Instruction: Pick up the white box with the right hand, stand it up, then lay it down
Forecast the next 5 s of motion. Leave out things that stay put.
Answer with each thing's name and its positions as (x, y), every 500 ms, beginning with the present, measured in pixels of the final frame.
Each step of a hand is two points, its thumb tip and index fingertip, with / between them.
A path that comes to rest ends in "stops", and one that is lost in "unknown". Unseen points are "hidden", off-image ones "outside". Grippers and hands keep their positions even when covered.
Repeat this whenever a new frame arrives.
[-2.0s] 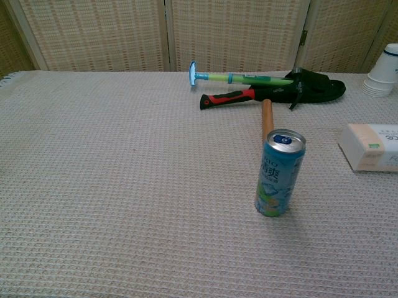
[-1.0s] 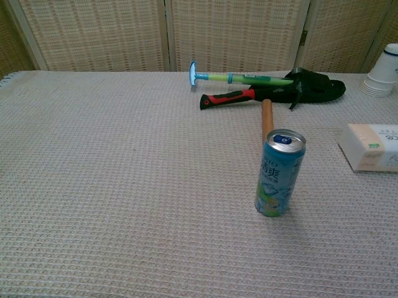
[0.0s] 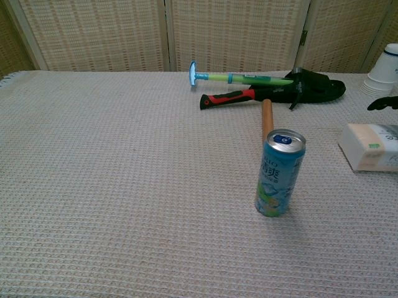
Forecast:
white tissue box: (384, 147) (384, 147) (388, 152) (381, 138) (375, 98) (356, 124) (359, 133) (364, 136) (370, 138) (374, 139) (375, 139)
right robot hand: (397, 151)/(368, 109) (387, 166)/(354, 120) (385, 167)/(359, 130) (375, 146)/(358, 110) (379, 96)/(376, 63) (364, 122)/(362, 88) (369, 131)/(366, 96) (373, 136)/(369, 98) (386, 137)/(372, 94) (396, 134)/(378, 87) (397, 124)/(381, 71)

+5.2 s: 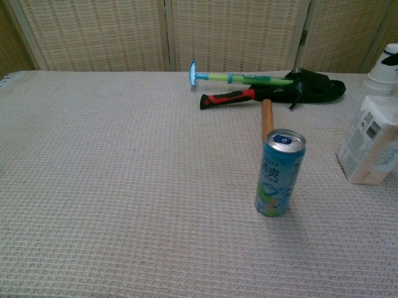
white tissue box: (375, 139) (373, 139) (371, 138) (370, 136) (366, 123) (362, 73) (361, 104) (353, 127) (362, 136) (367, 142) (370, 146)
right robot hand: (397, 118)/(381, 62) (397, 128)/(368, 71) (393, 135)/(358, 83) (390, 133)/(359, 91) (386, 119)/(365, 83) (389, 71)/(387, 35) (392, 107)/(385, 72) (381, 131)/(374, 96) (394, 146)/(384, 110) (397, 153)/(382, 119) (397, 156)/(386, 117)

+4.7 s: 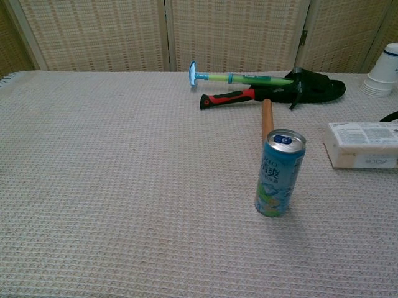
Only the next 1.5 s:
right robot hand: (397, 156)/(380, 122) (397, 156)/(390, 114) outside outside

